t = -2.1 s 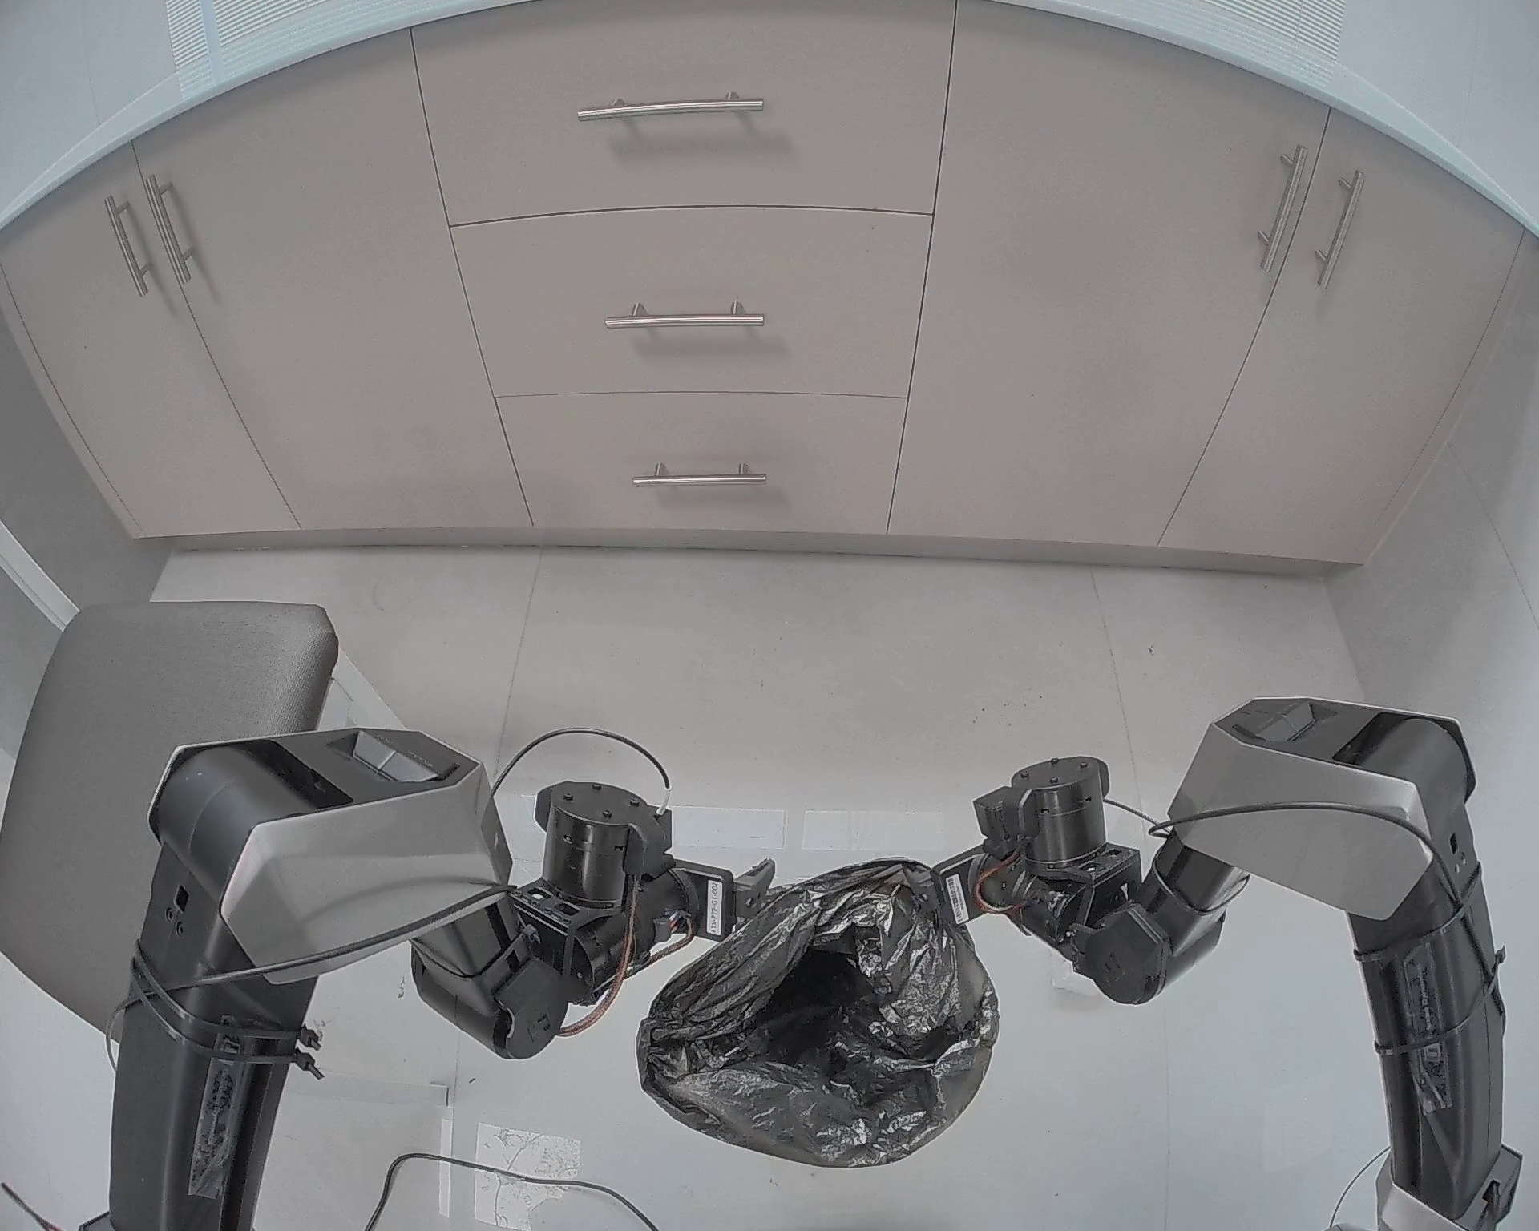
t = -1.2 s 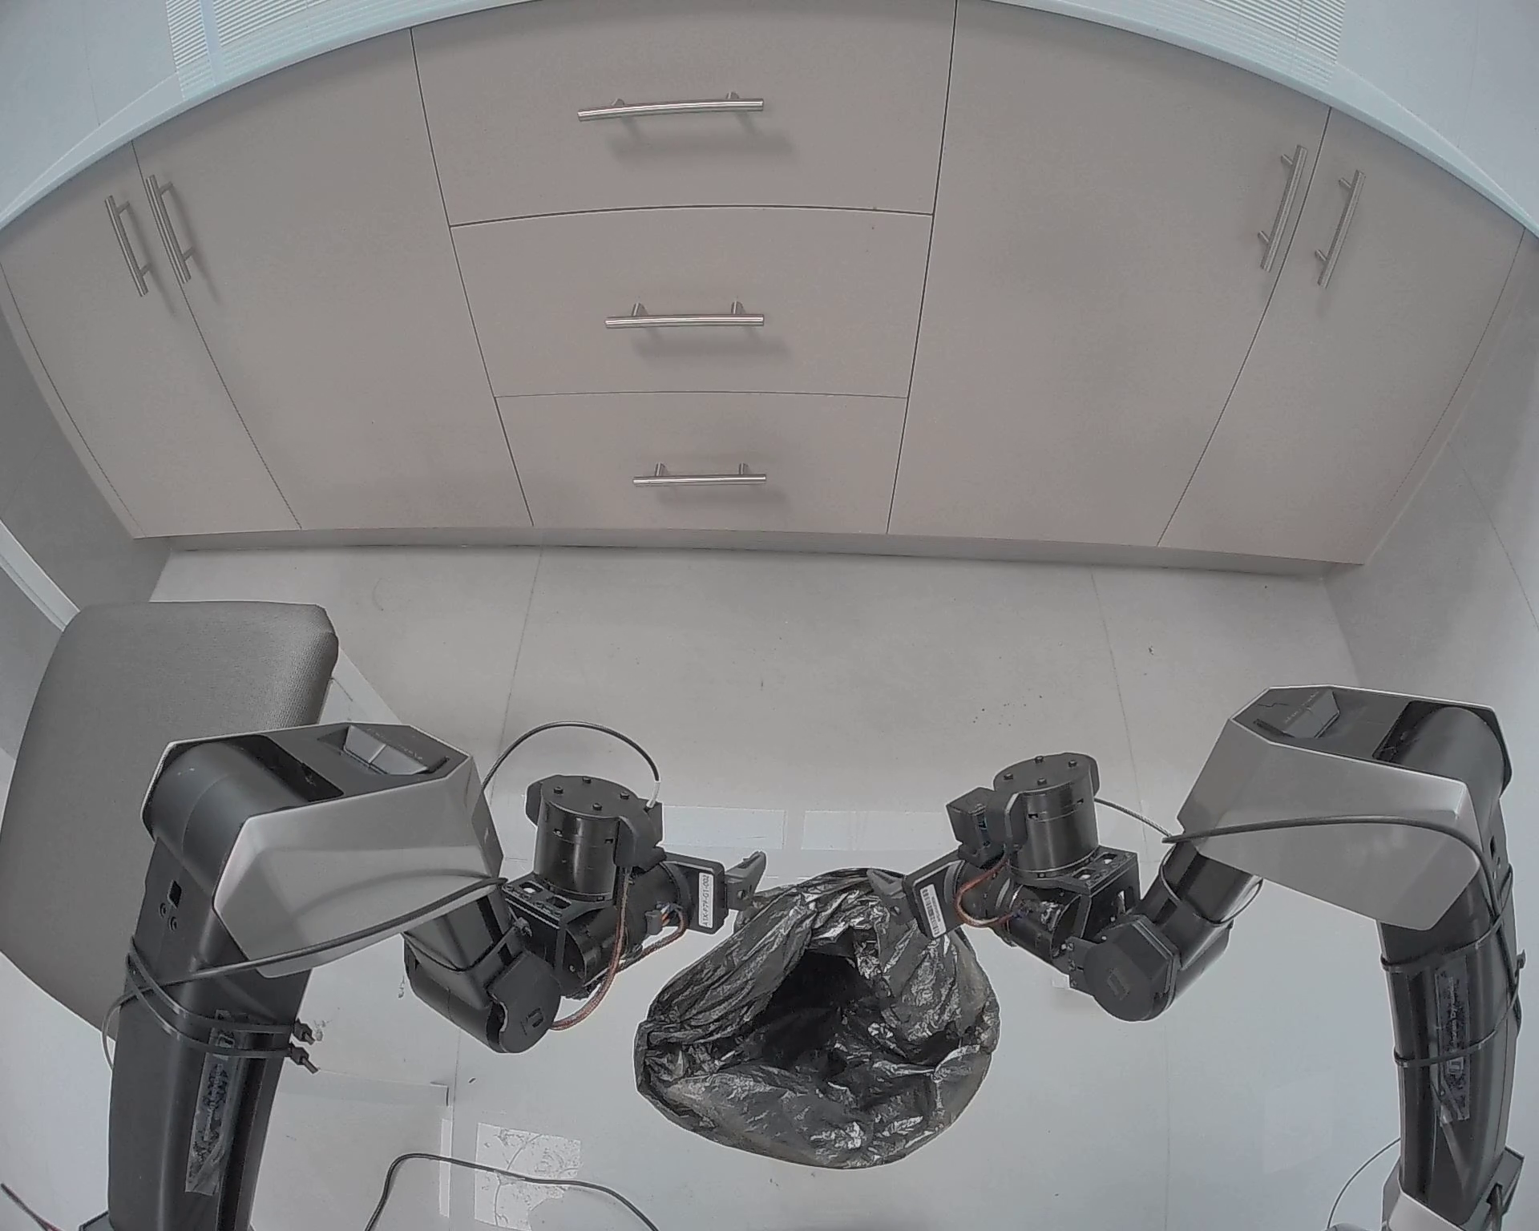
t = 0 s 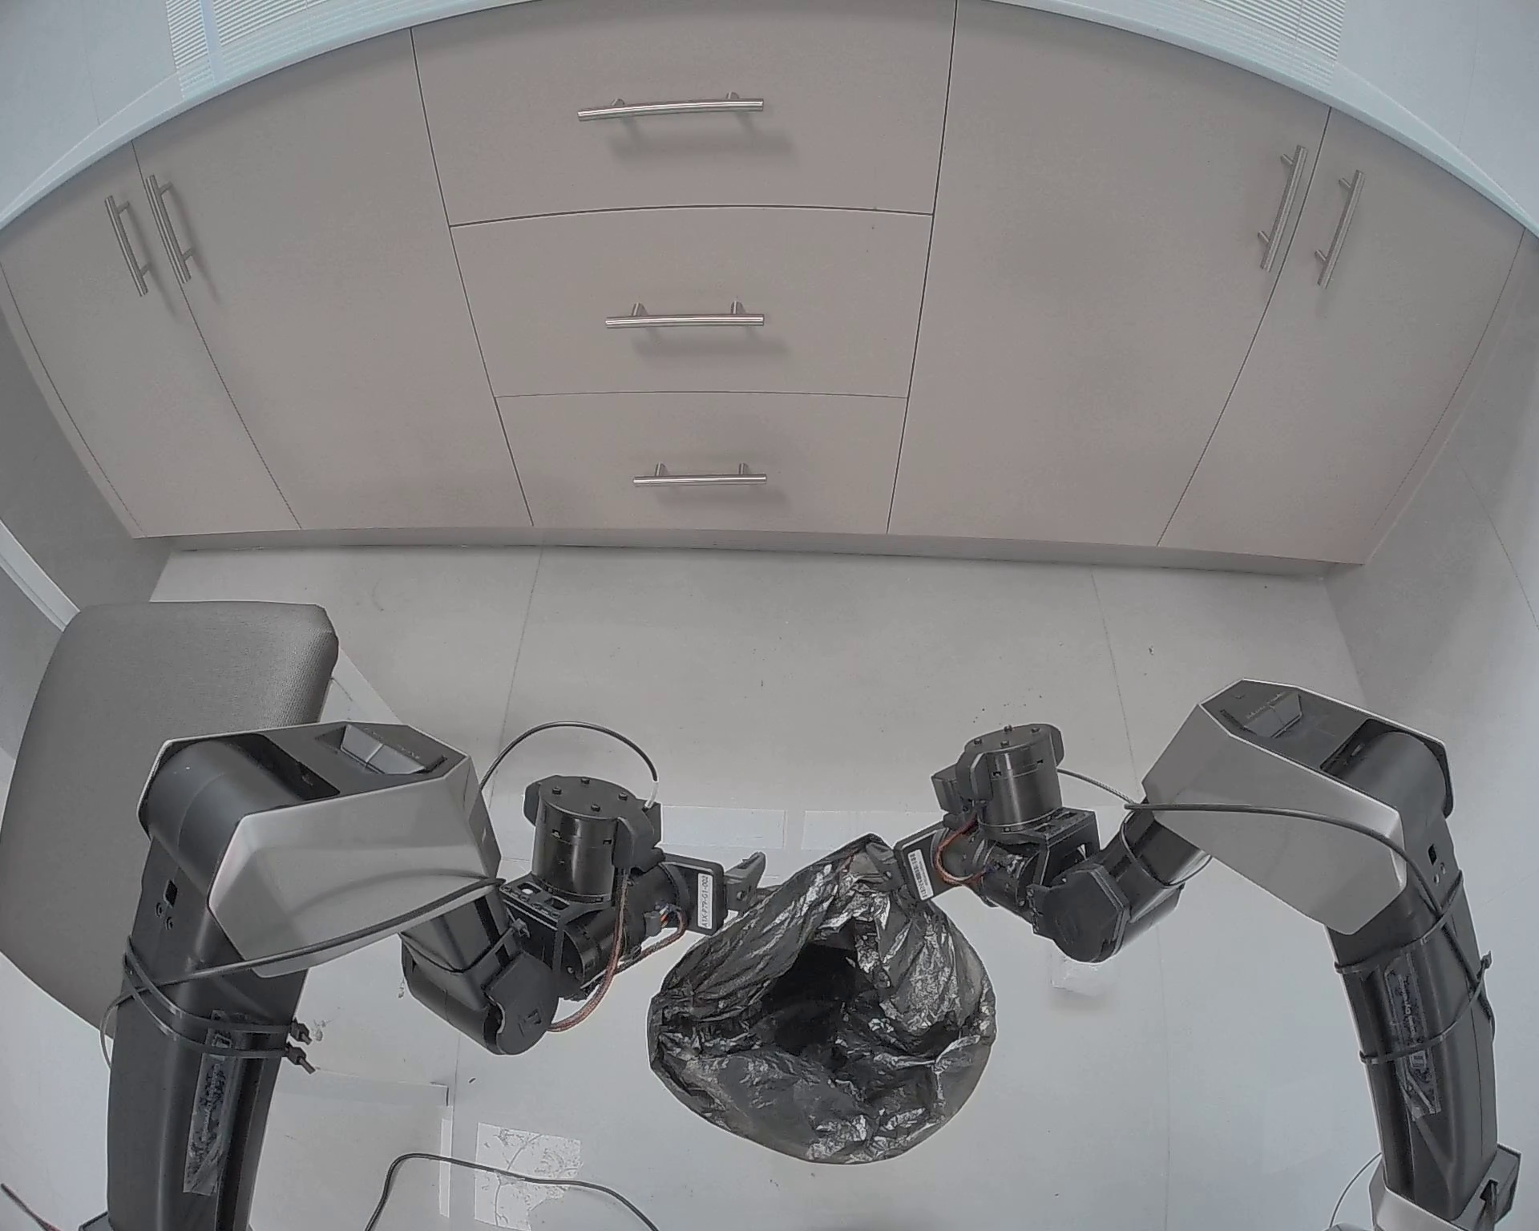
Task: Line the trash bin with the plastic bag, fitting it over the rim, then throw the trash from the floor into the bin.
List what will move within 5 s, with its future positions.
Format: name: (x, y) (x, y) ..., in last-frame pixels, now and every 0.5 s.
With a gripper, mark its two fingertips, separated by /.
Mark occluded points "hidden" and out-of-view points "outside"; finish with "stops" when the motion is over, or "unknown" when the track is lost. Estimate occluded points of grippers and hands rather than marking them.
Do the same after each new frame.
robot's left gripper: (651, 836)/(758, 856) (650, 838)/(758, 857) (653, 839)/(763, 852) (652, 838)/(760, 880) (643, 831)/(747, 876) (681, 851)/(794, 894) (685, 876)/(792, 925) (643, 853)/(750, 895) (626, 840)/(733, 880) (597, 841)/(701, 874) (557, 783)/(675, 804)
robot's right gripper: (880, 845)/(974, 801) (883, 845)/(976, 802) (890, 859)/(985, 813) (889, 820)/(976, 793) (907, 834)/(992, 810) (906, 838)/(991, 814) (906, 841)/(990, 817) (905, 841)/(990, 818) (906, 841)/(990, 818) (905, 843)/(990, 821) (919, 839)/(1003, 820)

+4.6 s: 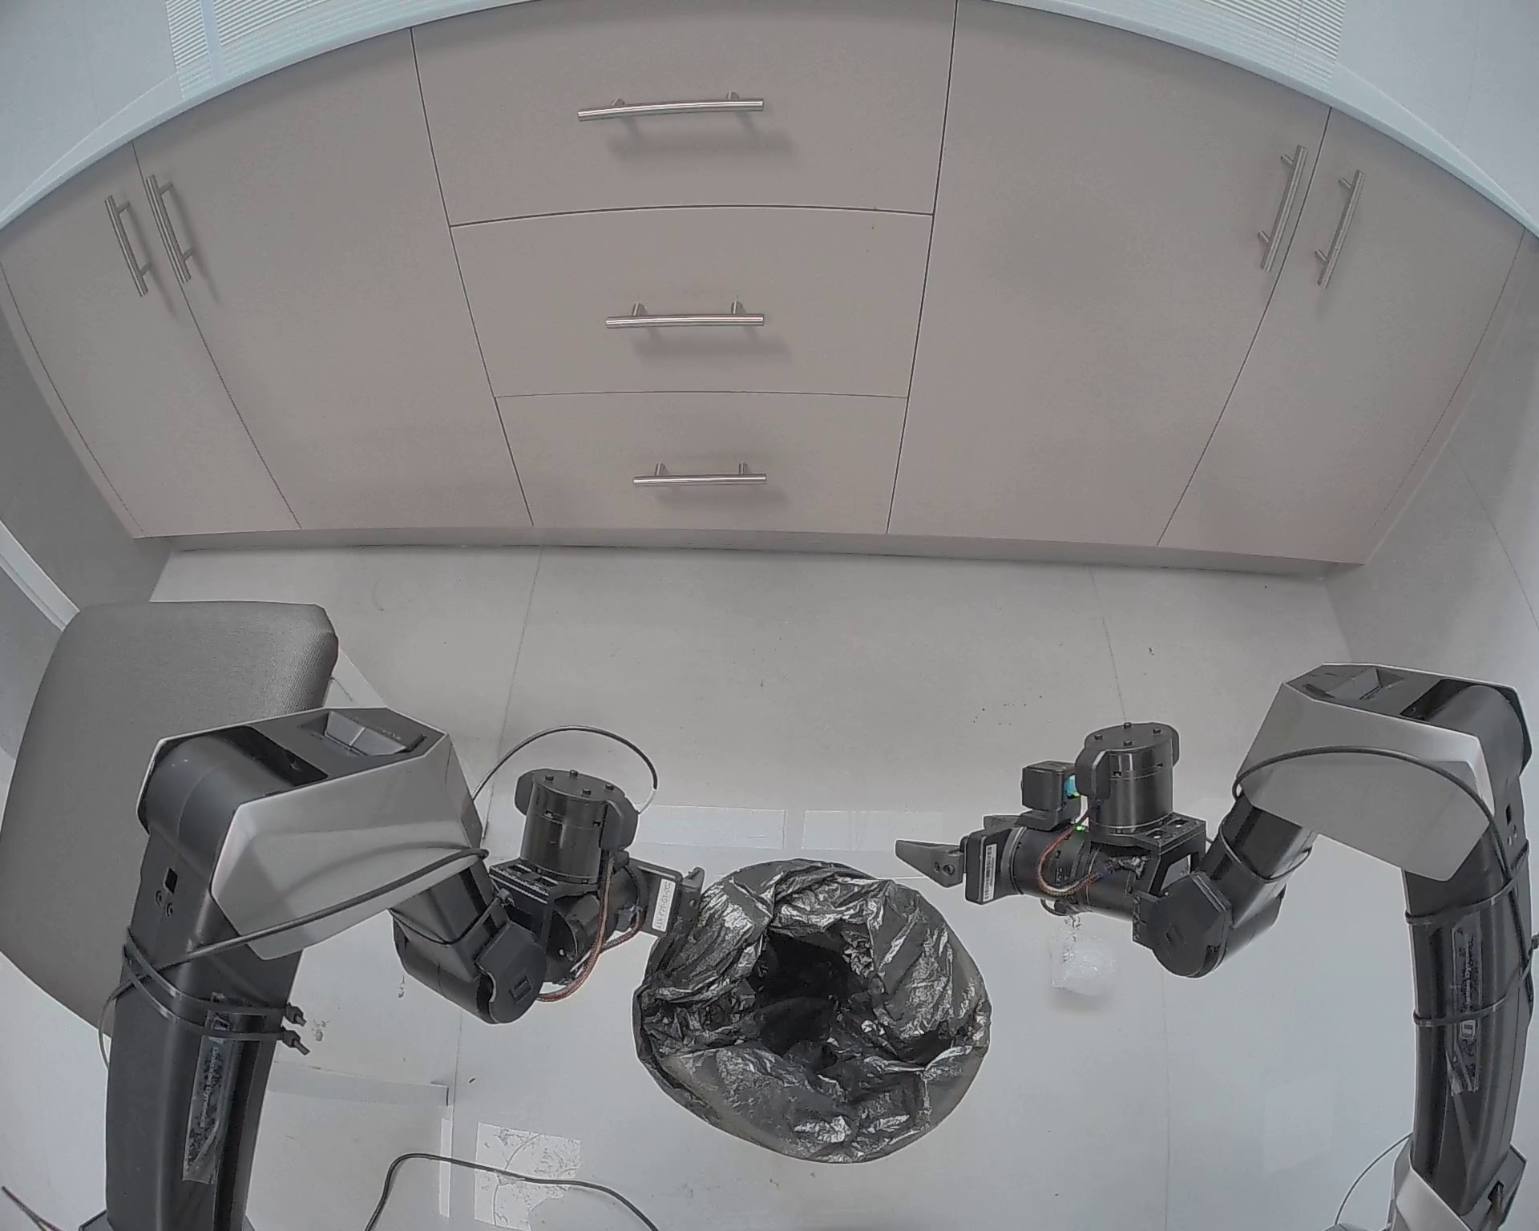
robot's left gripper: (594, 840)/(698, 871) (533, 768)/(656, 787) (237, 781)/(358, 780) (71, 908)/(175, 906) (2, 1000)/(89, 1002) (18, 1028)/(115, 1047) (66, 1030)/(181, 1094) stops
robot's right gripper: (906, 845)/(990, 823) (925, 833)/(1009, 815) (953, 795)/(1037, 786) (962, 776)/(1046, 770) (964, 773)/(1047, 768) (965, 768)/(1049, 762) (964, 768)/(1048, 762) (996, 692)/(1082, 695) (1027, 635)/(1113, 635) (1058, 887)/(1134, 863) (1036, 927)/(1110, 896)

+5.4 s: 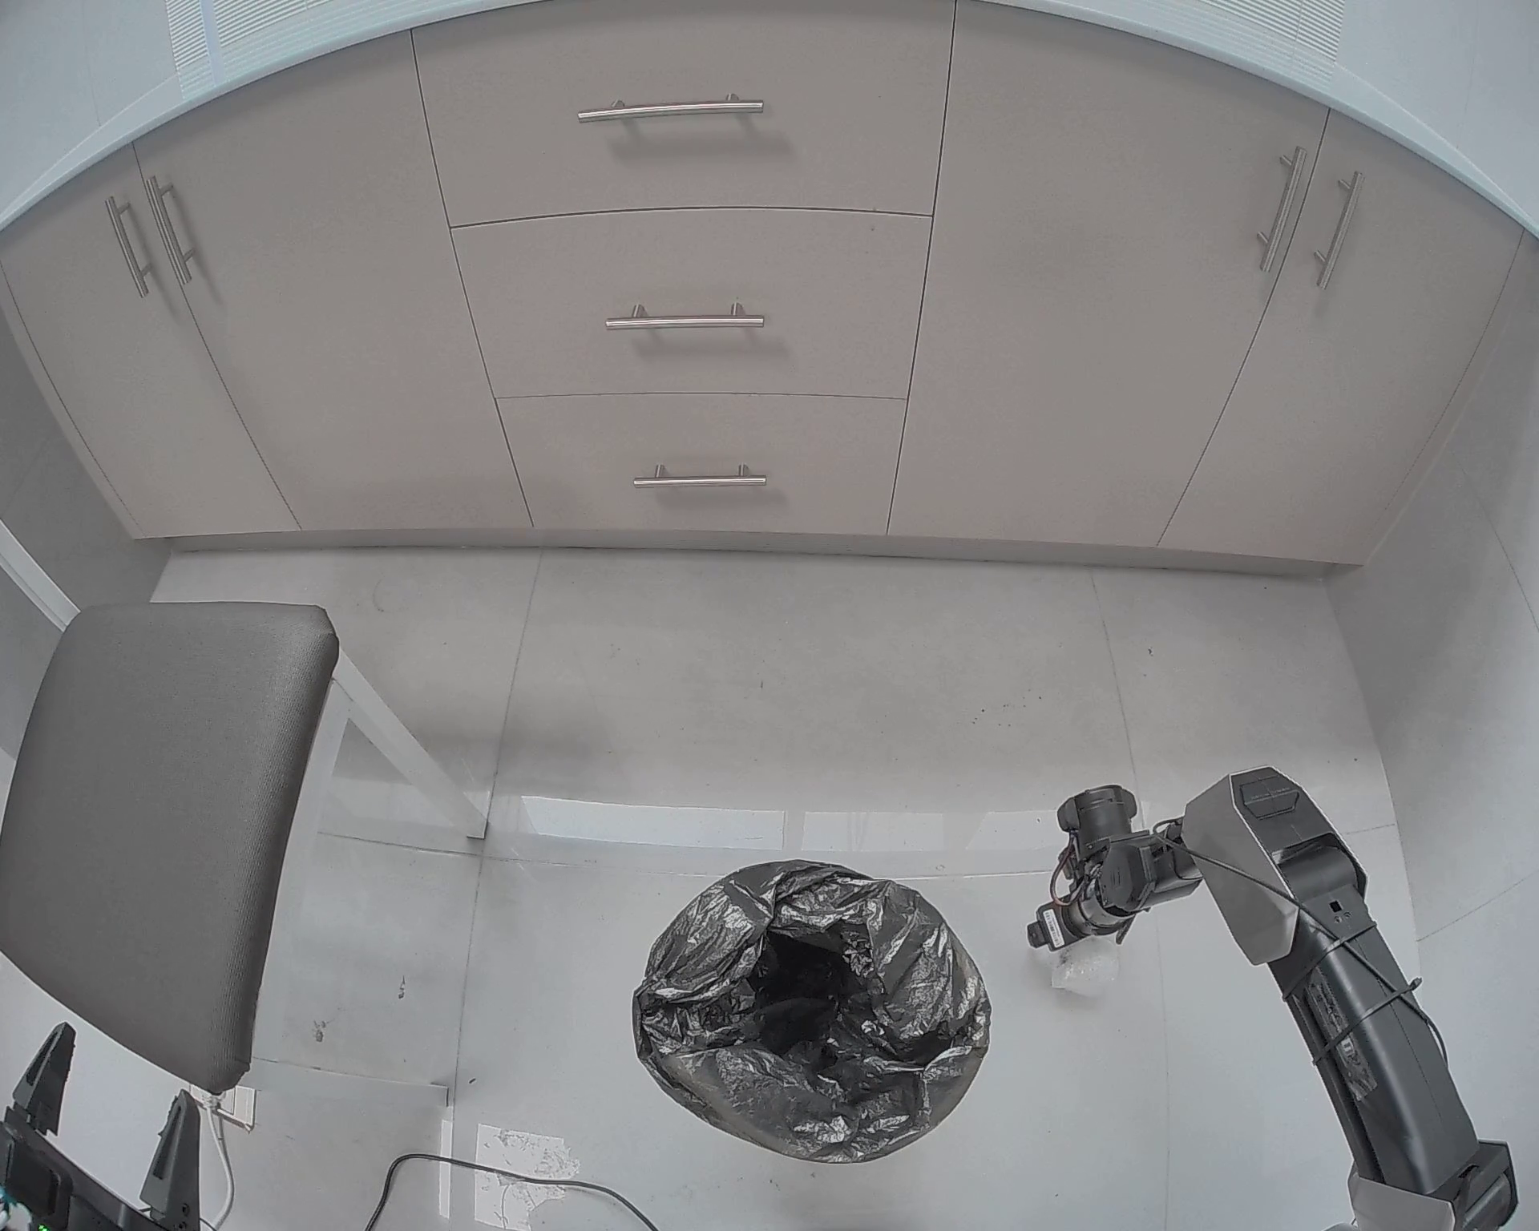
white crumpled trash: (1082, 962) (1082, 962) (1082, 962) (1082, 962) (1084, 967) (1089, 980) (1100, 1013) (1106, 1036) (1118, 988) (1089, 958) (987, 972)
robot's right gripper: (1039, 938)/(1112, 905) (1041, 946)/(1112, 909) (1040, 957)/(1111, 919) (1044, 973)/(1113, 931) (1076, 954)/(1084, 949) (1078, 954)/(1084, 950) (1092, 987)/(1098, 983) (1089, 1009)/(1096, 1005) (1103, 954)/(1111, 949) (1068, 919)/(1076, 913) (952, 939)/(959, 930)

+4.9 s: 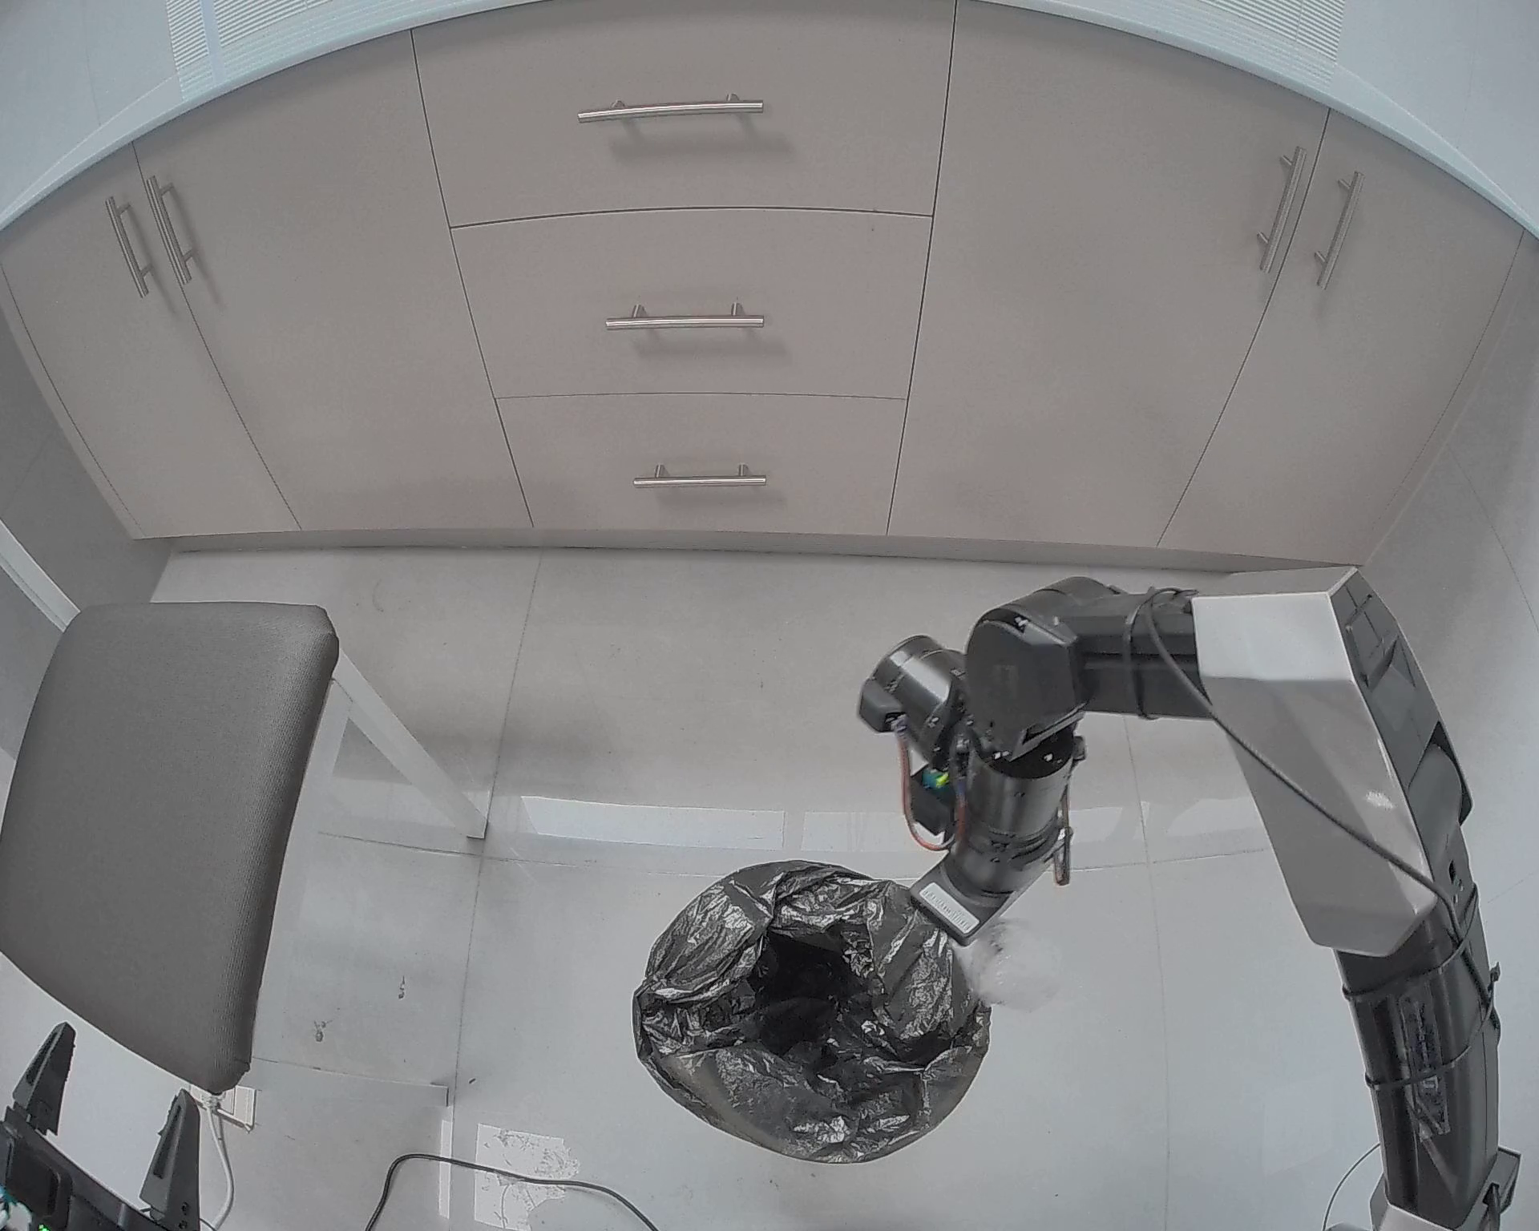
white crumpled trash: (1010, 964) (897, 1003) (810, 1005) (789, 1019) stops
robot's right gripper: (980, 927)/(988, 919) (866, 968)/(873, 959) (841, 984)/(849, 974) (802, 1028)/(886, 926) (830, 958)/(919, 849) (1104, 665)/(1204, 568) outside outside outside outside outside

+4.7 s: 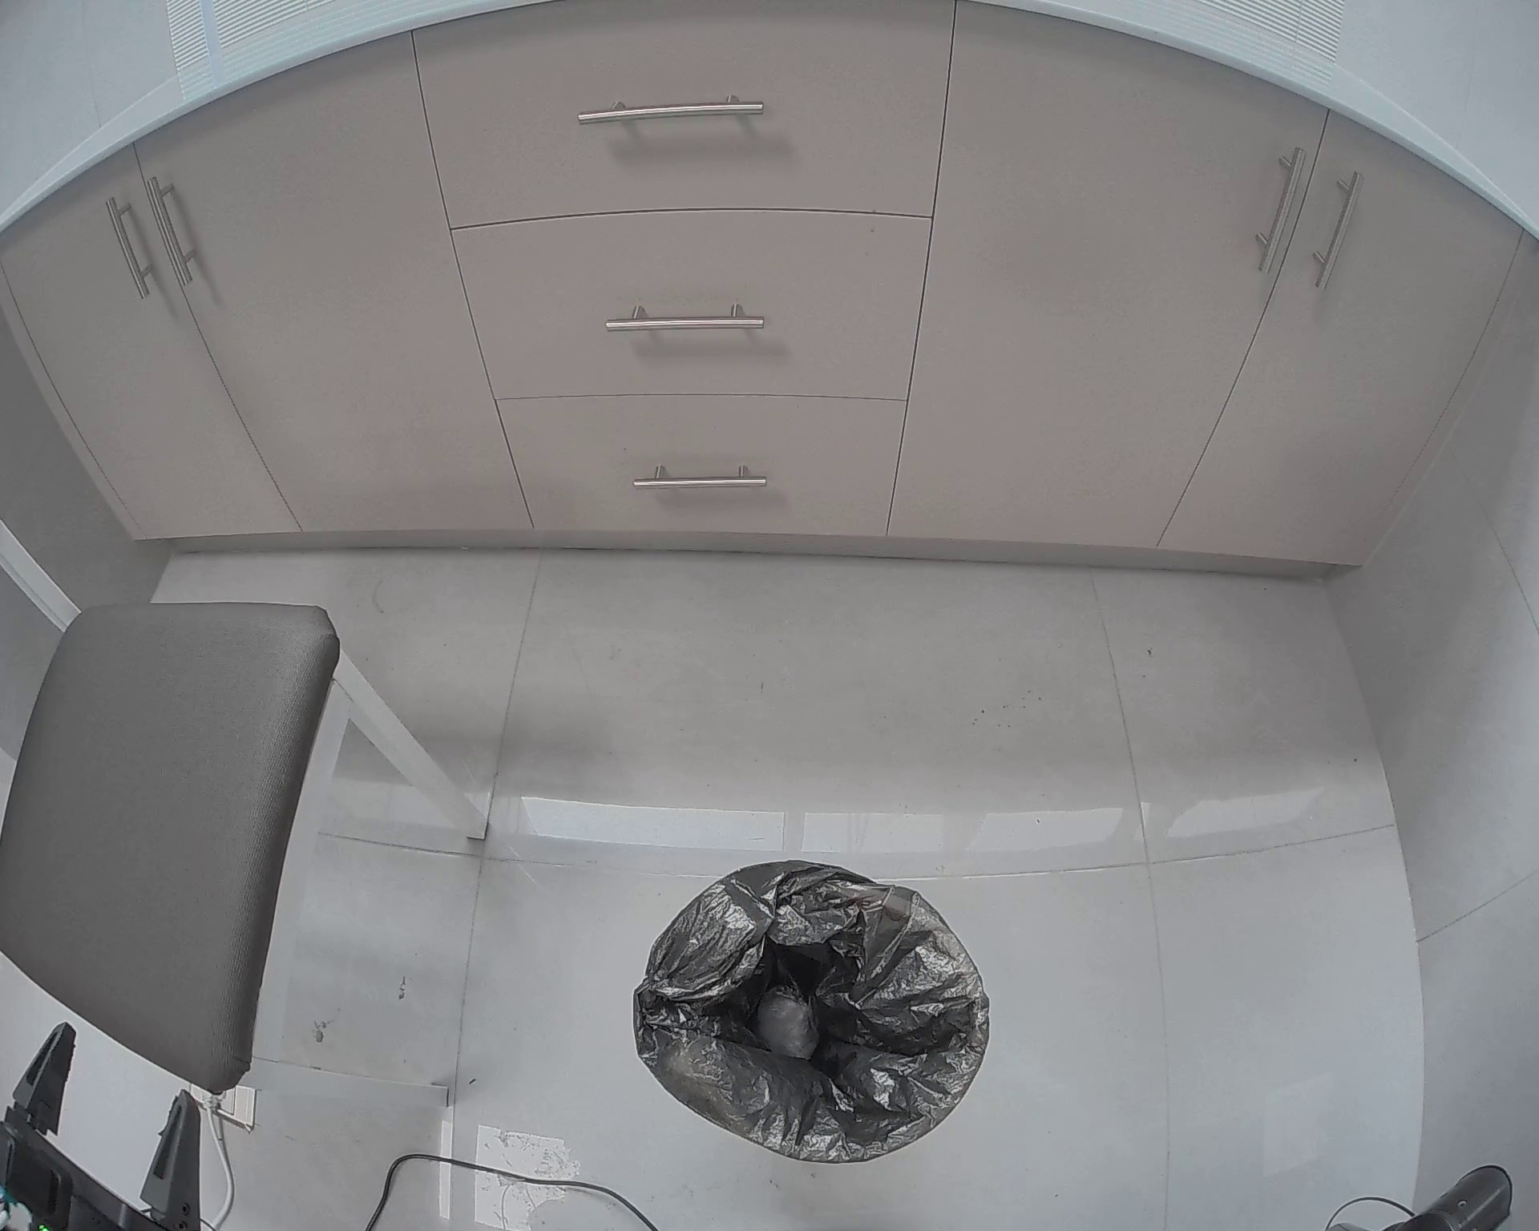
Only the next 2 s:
robot's right gripper: outside outside (1463, 1019)/outside (1463, 1019)/outside (1439, 1044)/(1522, 988)

